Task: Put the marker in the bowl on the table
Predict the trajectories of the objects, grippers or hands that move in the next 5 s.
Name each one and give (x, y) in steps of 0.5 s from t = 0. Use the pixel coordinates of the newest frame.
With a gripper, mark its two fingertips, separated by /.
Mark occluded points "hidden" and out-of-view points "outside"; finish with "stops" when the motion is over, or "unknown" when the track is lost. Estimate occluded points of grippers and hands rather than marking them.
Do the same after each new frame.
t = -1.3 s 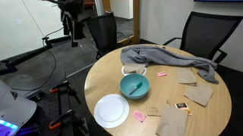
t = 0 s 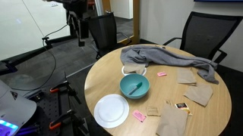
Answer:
gripper: (82, 46)/(74, 35) (105, 45)/(97, 36) (118, 53)/(110, 45) (124, 65)/(116, 56) (131, 73)/(122, 64) (138, 80)/(127, 72) (141, 84)/(131, 76) (140, 88)/(130, 80) (141, 87)/(131, 79) (143, 88)/(132, 81) (141, 89)/(131, 82)

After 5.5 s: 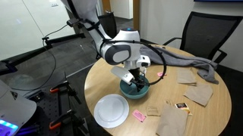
green-capped marker: (135, 88) (134, 88) (133, 86) (130, 76) (119, 67) (112, 68) (108, 71) (110, 77) (111, 80) stops
gripper: (139, 91)/(131, 85) (136, 90)/(133, 89) (136, 88)/(134, 87) (134, 79)/(132, 78) (123, 68)/(121, 67) (112, 64)/(110, 64) (111, 72)/(109, 71) (113, 77)/(111, 77) (116, 79)/(112, 78) (121, 77)/(110, 76) (121, 70)/(109, 69)

